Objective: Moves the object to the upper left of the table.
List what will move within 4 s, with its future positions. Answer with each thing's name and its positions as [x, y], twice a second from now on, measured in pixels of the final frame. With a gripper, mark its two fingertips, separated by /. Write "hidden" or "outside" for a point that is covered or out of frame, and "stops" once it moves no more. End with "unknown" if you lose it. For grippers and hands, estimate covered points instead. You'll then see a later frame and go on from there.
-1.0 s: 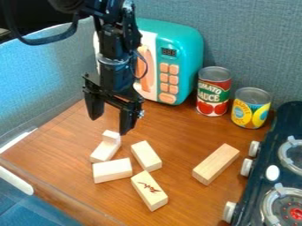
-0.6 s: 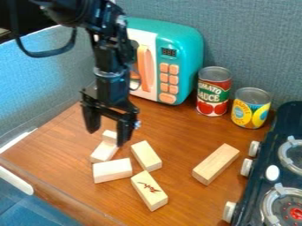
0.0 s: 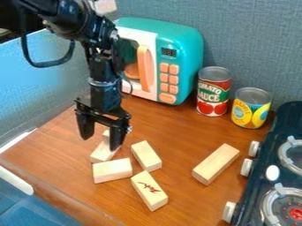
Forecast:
L-shaped wooden block: [106, 147] [106, 147] [106, 147] [105, 143] [104, 136] [102, 129] [99, 121] [97, 117] [99, 125]
black robot gripper: [86, 139]/[114, 151] [89, 147]/[116, 157] [89, 151]/[116, 159] [90, 148]/[115, 156] [92, 141]/[112, 149] [90, 135]/[109, 142] [88, 128]/[106, 135] [86, 124]/[103, 131] [88, 131]/[105, 137]

